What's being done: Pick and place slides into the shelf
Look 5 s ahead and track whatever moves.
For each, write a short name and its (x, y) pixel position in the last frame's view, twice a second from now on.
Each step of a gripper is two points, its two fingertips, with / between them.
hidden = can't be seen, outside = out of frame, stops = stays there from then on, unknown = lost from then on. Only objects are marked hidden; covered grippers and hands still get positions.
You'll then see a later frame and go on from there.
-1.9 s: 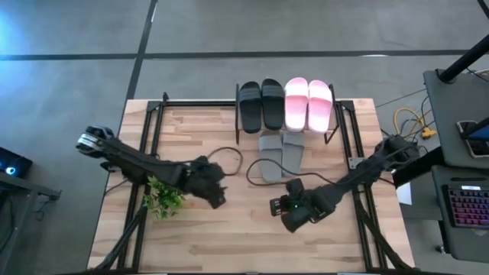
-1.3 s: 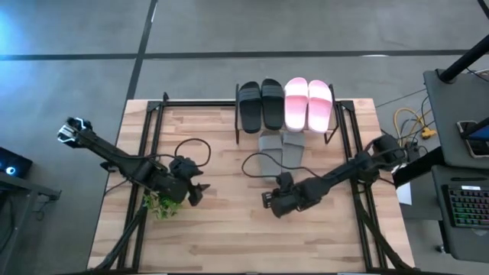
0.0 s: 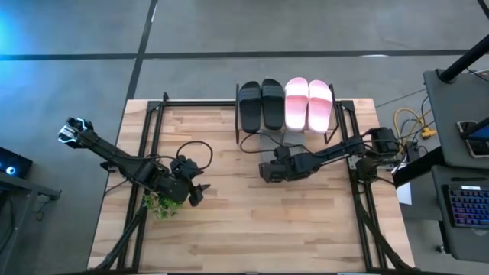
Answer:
gray slide sandal: (293, 152) (293, 152) (293, 152) (293, 147) (294, 141) (294, 137) stops
robot's right gripper: (272, 163)/(273, 163) (272, 173)/(272, 173) (293, 187)/(293, 187) (290, 177)/(291, 177) (294, 161)/(294, 161) (293, 167)/(294, 167) (275, 173)/(275, 173) (270, 162)/(271, 162) (265, 165)/(265, 165) (293, 171)/(293, 171) (294, 159)/(294, 159)

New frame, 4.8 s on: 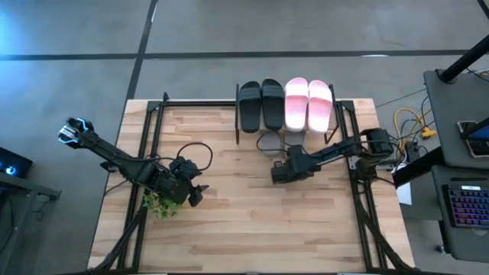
robot's right gripper: (294, 163)/(295, 163) (292, 164)/(292, 164) (262, 185)/(262, 184) (270, 164)/(270, 164) (271, 152)/(271, 152) (271, 153)/(272, 153) (268, 153)/(268, 153) (266, 150)/(266, 150) (265, 164)/(266, 164) (272, 158)/(272, 158) (272, 162)/(272, 162)

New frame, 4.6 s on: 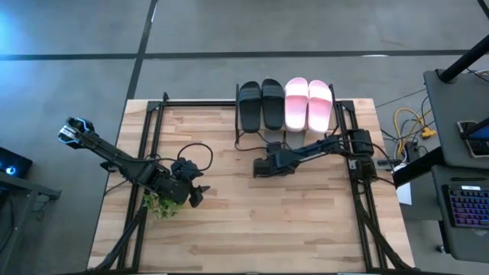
robot's left gripper: (205, 175)/(211, 186) (204, 176)/(210, 187) (205, 176)/(210, 188) (205, 176)/(210, 188) (206, 177)/(211, 189) (215, 176)/(219, 189) stops
robot's right gripper: (274, 157)/(274, 157) (278, 164)/(279, 164) (298, 165)/(298, 165) (297, 160)/(297, 160) (287, 206)/(288, 205) (291, 202)/(291, 202) (299, 167)/(299, 167) (296, 169)/(296, 169) (295, 168)/(296, 168) (296, 158)/(296, 158) (294, 160)/(294, 160)

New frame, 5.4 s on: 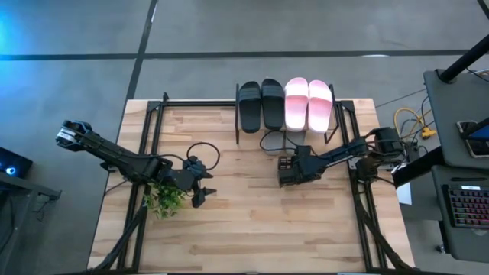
robot's left gripper: (215, 177)/(217, 189) (214, 177)/(217, 189) (214, 177)/(217, 190) (214, 177)/(217, 190) (217, 172)/(218, 187) (214, 170)/(214, 184) (212, 161)/(214, 174) (219, 151)/(220, 164) (228, 157)/(223, 171) (229, 155)/(224, 169) (227, 143)/(223, 156)
robot's right gripper: (296, 158)/(296, 158) (297, 155)/(297, 155) (289, 165)/(289, 165) (261, 185)/(261, 185) (252, 190)/(252, 190) (254, 191)/(254, 191) (290, 170)/(290, 170) (307, 169)/(307, 169) (322, 174)/(322, 174) (328, 175)/(328, 175) (332, 171)/(332, 171)

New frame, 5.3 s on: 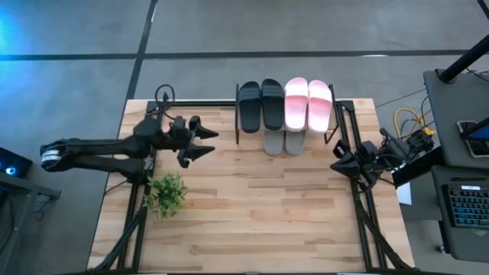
robot's left gripper: (217, 133)/(213, 145) (198, 133)/(197, 145) (184, 132)/(182, 145) (183, 139)/(180, 151) (191, 145)/(190, 157) (191, 141)/(192, 152) stops
robot's right gripper: (331, 168)/(331, 167) (328, 164)/(328, 163) (326, 164)/(326, 164) (326, 162)/(325, 162) (324, 162)/(324, 162) (320, 165)/(320, 165) (311, 156)/(311, 156) (308, 150)/(307, 149) (308, 152)/(308, 152) (309, 152)/(309, 151) (313, 154)/(313, 154)

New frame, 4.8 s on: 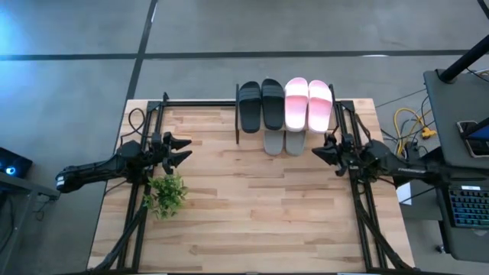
robot's right gripper: (311, 150)/(311, 150) (312, 156)/(312, 156) (308, 156)/(308, 156) (308, 155)/(308, 155) (309, 162)/(308, 162) stops

